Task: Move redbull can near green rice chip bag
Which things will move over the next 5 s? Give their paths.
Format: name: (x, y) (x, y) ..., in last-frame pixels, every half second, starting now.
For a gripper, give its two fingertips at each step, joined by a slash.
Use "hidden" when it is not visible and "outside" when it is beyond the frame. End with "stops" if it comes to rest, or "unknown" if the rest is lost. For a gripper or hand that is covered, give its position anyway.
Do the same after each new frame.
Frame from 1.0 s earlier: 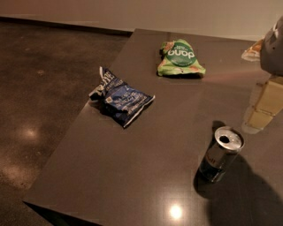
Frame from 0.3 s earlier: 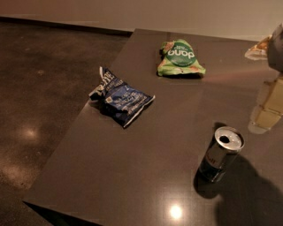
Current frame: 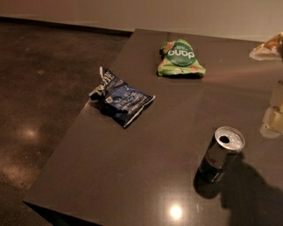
redbull can: (221, 154) (221, 154) (221, 154) (221, 154) (221, 154) (221, 154) (221, 154) (218, 148) (214, 135) (210, 112) (210, 95)
robot gripper: (250, 55)/(266, 135) (243, 70)/(265, 155) (229, 88)/(254, 179) (215, 97)/(237, 188) (210, 106)/(228, 185) (210, 114)/(223, 176) (210, 123)/(218, 166) (209, 127)/(213, 153) (206, 115)/(209, 138) (204, 90)/(203, 111) (206, 75)/(203, 92)

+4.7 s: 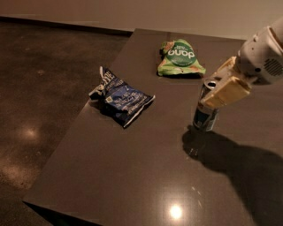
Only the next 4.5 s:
redbull can: (208, 105) (211, 90) (213, 75) (214, 67) (212, 64) (209, 64) (205, 65) (199, 67) (196, 67) (195, 68)
robot gripper: (203, 82)/(201, 102) (207, 71)/(203, 87) (211, 60)/(206, 72) (212, 52)/(207, 63) (209, 49)/(204, 59) (206, 48)/(201, 57) (201, 50)/(197, 59) (196, 52)/(191, 61) (195, 52)/(187, 62) (195, 50)/(185, 62)

